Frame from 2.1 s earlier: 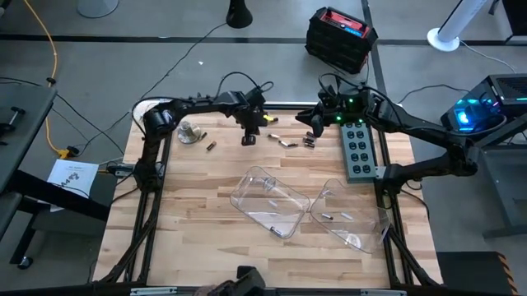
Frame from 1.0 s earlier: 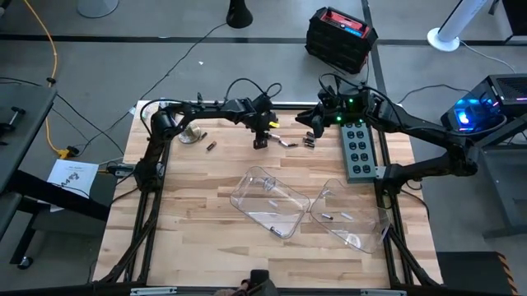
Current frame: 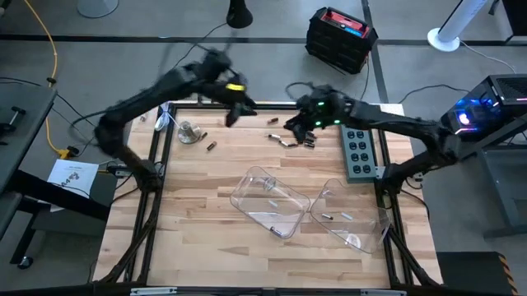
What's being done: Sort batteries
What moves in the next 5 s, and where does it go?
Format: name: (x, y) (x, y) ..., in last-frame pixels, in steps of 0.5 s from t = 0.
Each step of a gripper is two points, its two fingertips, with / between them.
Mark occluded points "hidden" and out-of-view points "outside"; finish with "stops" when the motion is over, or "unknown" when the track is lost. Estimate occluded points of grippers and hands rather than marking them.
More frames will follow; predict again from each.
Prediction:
silver battery: (274, 136) (274, 136) (274, 136) (274, 142) (272, 165) (259, 194) (250, 213) stops
silver battery: (283, 144) (283, 144) (283, 144) (289, 150) (305, 163) hidden hidden (305, 164) (280, 160) (268, 191) (267, 213)
robot's left gripper: (256, 107)/(256, 114) (233, 118)/(234, 123) (229, 127)/(230, 130) (224, 119)/(225, 123) (222, 112)/(224, 115) (225, 114)/(226, 117) (225, 114)/(226, 118) (224, 114)/(226, 117) (220, 107)/(223, 110) (219, 106)/(222, 110) (223, 114)/(225, 117)
robot's right gripper: (283, 126)/(285, 123) (271, 138)/(272, 135) (274, 141)/(276, 137) (278, 140)/(279, 139) (276, 181)/(276, 180) (280, 192)/(279, 183) (300, 164)/(305, 158) (304, 167)/(309, 163) (278, 148)/(278, 148) (270, 204)/(270, 203) (277, 198)/(279, 187)

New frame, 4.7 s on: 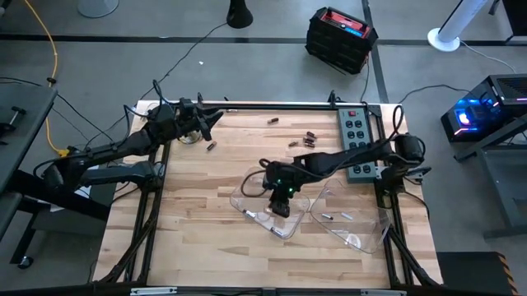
silver battery: (268, 210) (267, 215) (267, 220) (266, 225) stops
silver battery: (327, 217) hidden hidden hidden hidden hidden hidden hidden (275, 207) (271, 213) (268, 220)
robot's left gripper: (219, 109)/(223, 113) (226, 120)/(228, 123) (231, 134)/(232, 138) (231, 134)/(232, 139) (231, 135)/(232, 139) (231, 135)/(232, 139) (230, 133)/(232, 138) (229, 128)/(231, 133) (224, 142)/(227, 145) (206, 143)/(211, 147) (213, 147)/(216, 151)
robot's right gripper: (269, 206)/(270, 200) (287, 186)/(288, 175) (321, 212)/(324, 203) (326, 222)/(330, 214) (331, 221)/(331, 213) (330, 220)/(330, 213) (332, 209)/(332, 208) (286, 199)/(286, 198) (272, 194)/(272, 184) (273, 160)/(275, 148) (277, 166)/(279, 154)

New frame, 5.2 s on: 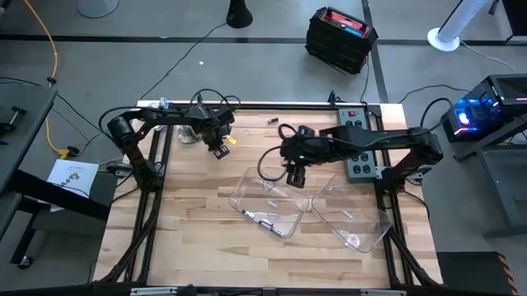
clear plastic container with sticker: (352, 214) (352, 214) (352, 214) (337, 201) (299, 174) (257, 154) (241, 147) stops
black battery: (212, 146) hidden (244, 139) (215, 124) (200, 119) (204, 120) hidden (236, 146) (237, 144) (240, 140) (240, 140)
robot's left gripper: (217, 146)/(217, 148) (242, 135)/(243, 136) (249, 137)/(249, 138) (212, 119)/(213, 120) (198, 114)/(199, 115) (203, 114)/(203, 116) (224, 133)/(225, 134) (232, 132)/(236, 137) (205, 102)/(210, 108) (200, 121)/(206, 125) (200, 123)/(204, 127)
robot's right gripper: (284, 165)/(287, 153) (315, 174)/(322, 166) (340, 202)/(341, 201) (317, 182)/(317, 182) (275, 155)/(275, 155) (229, 140)/(229, 140) (269, 108)/(269, 108) (289, 108)/(289, 108) (257, 140)/(257, 140) (304, 129)/(304, 129) (306, 134)/(313, 132)

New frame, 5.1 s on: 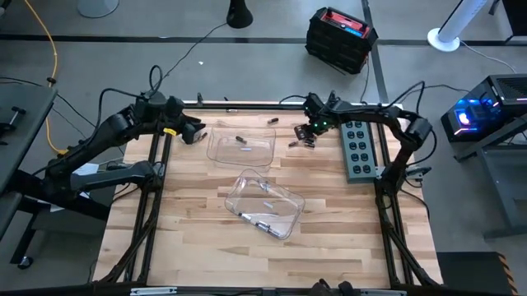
black battery: hidden hidden (301, 136) hidden hidden hidden hidden hidden (307, 126) hidden hidden
black battery: (309, 140) hidden (298, 134) (257, 149) (253, 164) (252, 164) stops
black battery: (310, 146) (310, 149) (309, 153) (309, 155) (309, 155) hidden hidden (268, 128) (261, 158) (267, 160) (267, 160)
robot's left gripper: (201, 121)/(205, 125) (203, 108)/(208, 109) (204, 101)/(208, 104) stops
robot's right gripper: (304, 134)/(311, 132) (310, 138)/(315, 134) (298, 125)/(298, 124) (258, 148)/(260, 146) (297, 148)/(302, 142) (303, 157)/(307, 151) (307, 159)/(307, 159) (267, 132)/(267, 131) (270, 130)/(274, 122) (307, 145)/(313, 139) (312, 149)/(314, 148)

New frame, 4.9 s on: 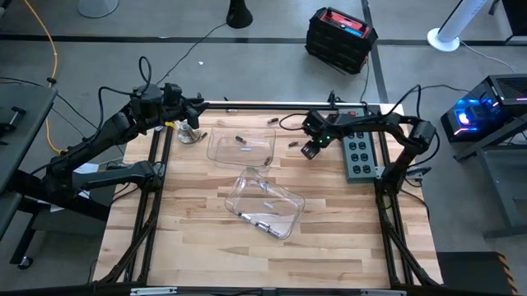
black battery: (293, 145) (293, 145) (293, 145) (293, 145) (293, 145) (292, 138) (274, 138) (253, 145) stops
black battery: hidden (266, 137) (257, 145) (250, 151) stops
robot's left gripper: (204, 100)/(209, 103) (216, 106)/(220, 110) (223, 123)/(225, 125) (221, 122)/(223, 124) (221, 125)/(223, 127) (221, 126)/(223, 128) (220, 124)/(223, 127) (220, 124)/(223, 126) (220, 125)/(223, 128) stops
robot's right gripper: (311, 150)/(315, 146) (280, 131)/(280, 131) (259, 142)/(261, 139) (293, 127)/(297, 119) (293, 144)/(292, 135) (298, 150)/(298, 149) (270, 133)/(270, 133) (261, 132)/(264, 123) (308, 115)/(315, 109) (304, 131)/(309, 124) (305, 132)/(306, 131)

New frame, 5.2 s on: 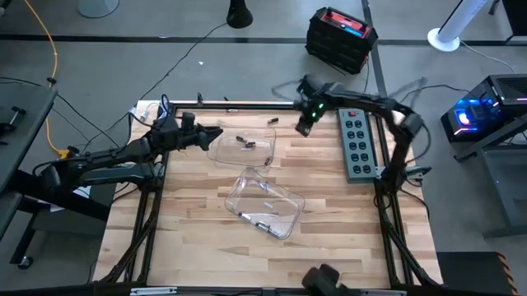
clear plastic container with sticker: (241, 147) (241, 147) (241, 147) (241, 147) (251, 148) (257, 148) stops
black battery: (240, 140) (240, 140) (240, 140) (240, 140) (249, 140) (253, 141) stops
black battery: hidden hidden hidden (203, 136) hidden (203, 136) (203, 136) hidden hidden hidden (249, 140)
black battery: (250, 145) (250, 145) (250, 145) (250, 145) (258, 145) (263, 146) stops
black battery: hidden (253, 143) (256, 149) (258, 150) (266, 151) (271, 151) stops
black battery: (250, 168) (250, 168) (250, 168) (250, 168) (260, 169) (265, 169) stops
black battery: (267, 160) (267, 160) (267, 160) (267, 160) (272, 159) (278, 160) (283, 161) stops
black battery: (249, 147) (249, 147) (249, 147) (249, 147) (257, 147) (262, 147) stops
robot's left gripper: (220, 128)/(223, 131) (221, 131)/(224, 134) (208, 130)/(211, 131) (190, 143)/(190, 143) (215, 144)/(215, 144) (216, 130)/(216, 130) (203, 135)/(203, 135) (204, 136)/(208, 139) (207, 142)/(208, 142) (220, 122)/(220, 123) (247, 138)/(249, 141)
robot's right gripper: (301, 127)/(301, 126) (256, 142)/(256, 140) (255, 142)/(259, 135) (266, 144)/(266, 144) (279, 128)/(279, 128) (294, 104)/(294, 104) stops

